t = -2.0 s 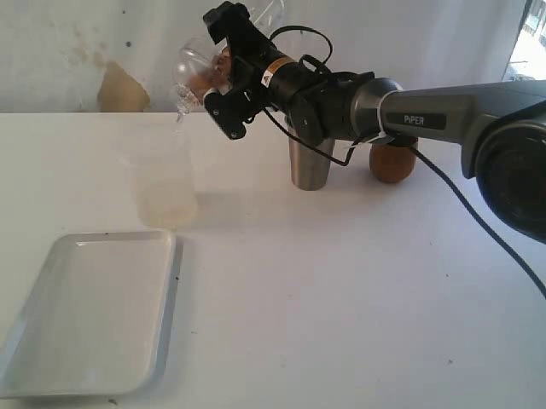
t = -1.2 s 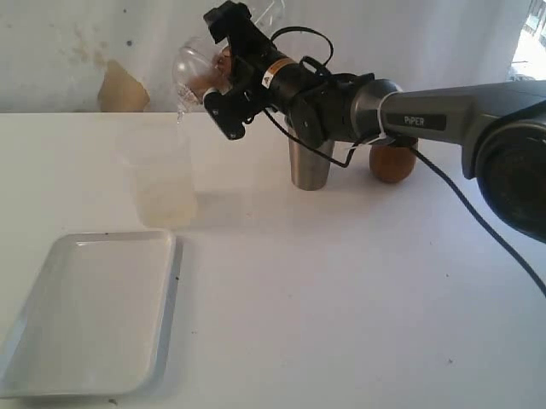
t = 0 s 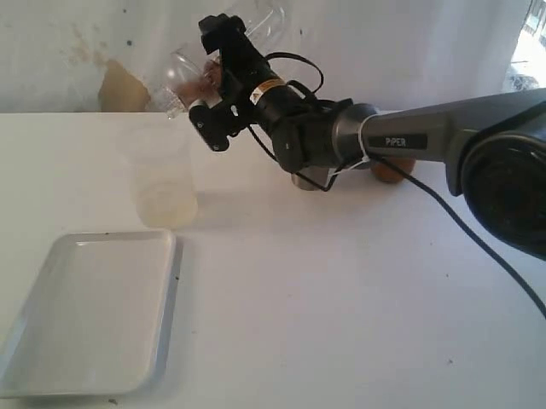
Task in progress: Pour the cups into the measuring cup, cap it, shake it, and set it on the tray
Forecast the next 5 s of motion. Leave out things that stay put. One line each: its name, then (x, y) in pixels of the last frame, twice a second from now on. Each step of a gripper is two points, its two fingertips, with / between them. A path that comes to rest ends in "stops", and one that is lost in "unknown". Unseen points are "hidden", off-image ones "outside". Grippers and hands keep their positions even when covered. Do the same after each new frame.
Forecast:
clear plastic shaker measuring cup: (220, 60) (218, 56) (217, 56) (217, 56) (217, 56) (214, 56) (209, 55) stops
robot's right gripper: (230, 69)/(206, 20) (228, 63)/(200, 15) (227, 62)/(200, 15) (227, 62)/(200, 15) (227, 62)/(200, 15) (224, 62)/(195, 16) (219, 60)/(186, 17) stops

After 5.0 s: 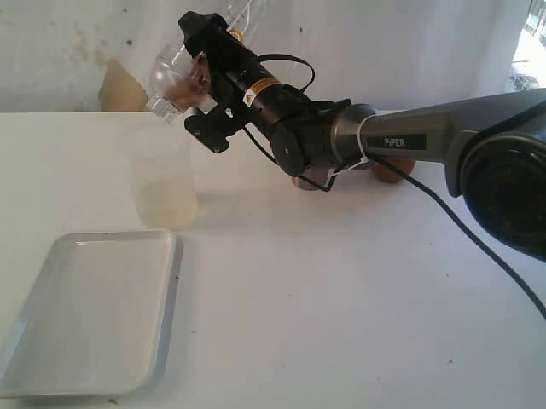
clear plastic shaker measuring cup: (206, 55) (206, 55) (208, 54) (210, 54) (221, 48) (236, 40) (162, 118) (67, 219) (49, 241) (47, 232) (54, 236)
robot's right gripper: (218, 60)/(185, 17) (218, 60)/(185, 17) (221, 60)/(190, 16) (221, 60)/(190, 15) (229, 60)/(239, 2) outside (149, 133)/(213, 114) (4, 288)/(44, 215) (31, 297)/(63, 234) (16, 278)/(51, 221) (28, 275)/(66, 221)

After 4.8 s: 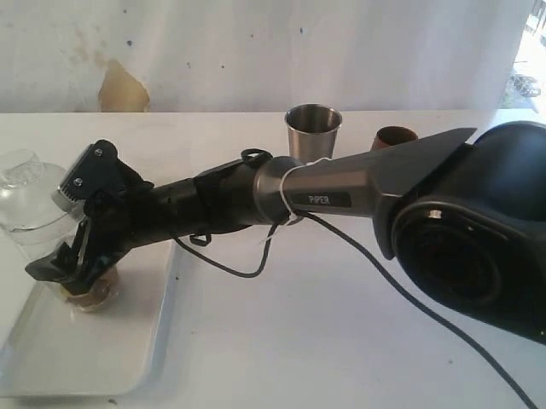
robot's right gripper: (30, 275)/(67, 221) (21, 284)/(59, 223) (17, 286)/(58, 220) (19, 273)/(62, 210) (51, 282)/(81, 220) (75, 268)/(102, 204) (103, 229)/(142, 164) (147, 135)/(152, 131) (207, 47)/(207, 47) outside outside

